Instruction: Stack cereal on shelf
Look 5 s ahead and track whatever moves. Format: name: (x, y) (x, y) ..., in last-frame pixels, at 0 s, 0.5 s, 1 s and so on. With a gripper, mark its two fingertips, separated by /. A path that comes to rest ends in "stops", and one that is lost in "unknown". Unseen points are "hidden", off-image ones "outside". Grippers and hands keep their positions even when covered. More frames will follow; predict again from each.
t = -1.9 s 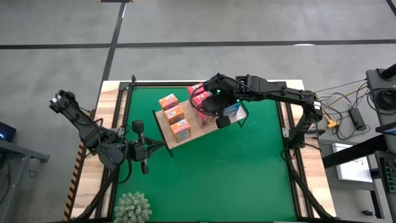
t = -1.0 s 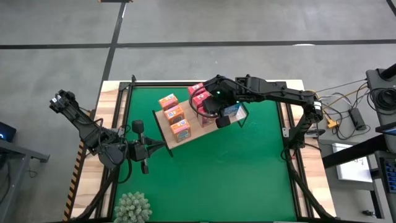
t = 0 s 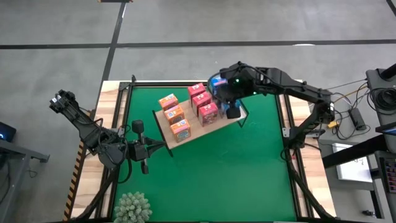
robot's left gripper: (166, 143)/(166, 143) (166, 143)/(166, 143) (166, 143)/(166, 143) (166, 143)/(166, 143) (166, 143)/(166, 143) (166, 143)/(166, 143) (166, 143)/(166, 143) (166, 143)/(166, 143) (166, 143)/(166, 143) (164, 141)/(164, 141) (150, 142)/(150, 142)
robot's right gripper: (214, 99)/(214, 99) (225, 96)/(225, 96) (227, 100)/(227, 100) (226, 101)/(226, 101) (225, 102)/(225, 102) (226, 101)/(226, 101) (239, 95)/(239, 95) (238, 98)/(238, 98) (236, 98)/(236, 98) (239, 95)/(239, 94) (242, 99)/(242, 99)

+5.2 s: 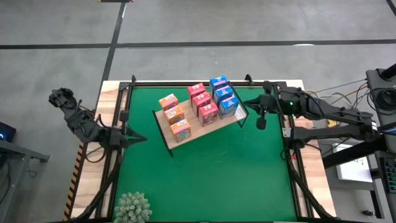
robot's left gripper: (148, 139)/(148, 139) (143, 136)/(143, 136) (137, 130)/(137, 130) (138, 131)/(138, 131) (144, 137)/(144, 137) (148, 139)/(148, 139) stops
robot's right gripper: (242, 103)/(242, 103) (241, 112)/(241, 112) (242, 118)/(242, 118) (248, 121)/(248, 121) (255, 126)/(255, 126) (253, 132)/(253, 132) (251, 135)/(251, 135) stops

